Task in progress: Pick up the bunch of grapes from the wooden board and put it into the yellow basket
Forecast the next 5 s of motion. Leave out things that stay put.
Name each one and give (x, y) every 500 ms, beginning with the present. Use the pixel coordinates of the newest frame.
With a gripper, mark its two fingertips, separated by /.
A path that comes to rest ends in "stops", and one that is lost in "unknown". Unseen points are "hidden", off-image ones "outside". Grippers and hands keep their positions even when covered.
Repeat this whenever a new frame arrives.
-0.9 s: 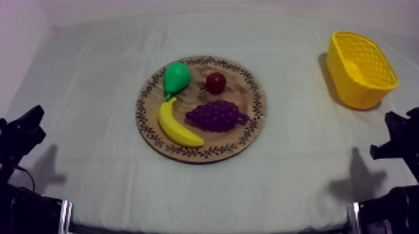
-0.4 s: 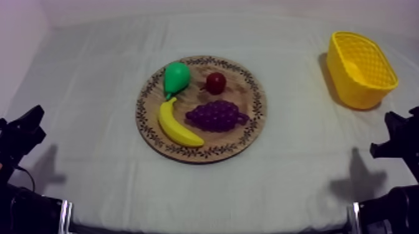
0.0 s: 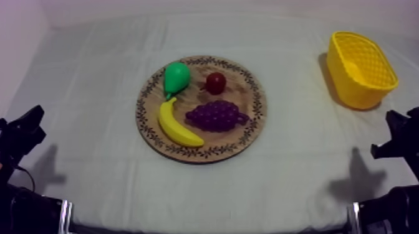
robot's right gripper: (393, 117)/(393, 117) (409, 83)/(409, 83) (409, 29)/(409, 29) outside outside (235, 22)/(235, 22) (218, 56)/(218, 54) (213, 87)/(225, 41) (216, 107)/(225, 66) (215, 125)/(223, 89) (211, 124)/(218, 96)

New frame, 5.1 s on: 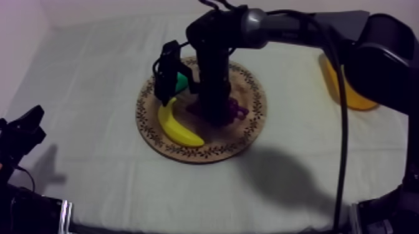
purple bunch of grapes: (216, 110) (227, 74) (296, 26) (351, 11) (374, 32) (365, 57) (348, 70) stops
robot's right gripper: (212, 120)/(218, 96) (223, 83)/(232, 58) (279, 24)/(296, 6) (341, 4)/outside (365, 30)/(387, 30) (360, 53)/(381, 54) (353, 46)/(383, 46) (381, 32)/(408, 33) (400, 51)/(418, 51) (403, 83)/(405, 83) (396, 104)/(396, 104)

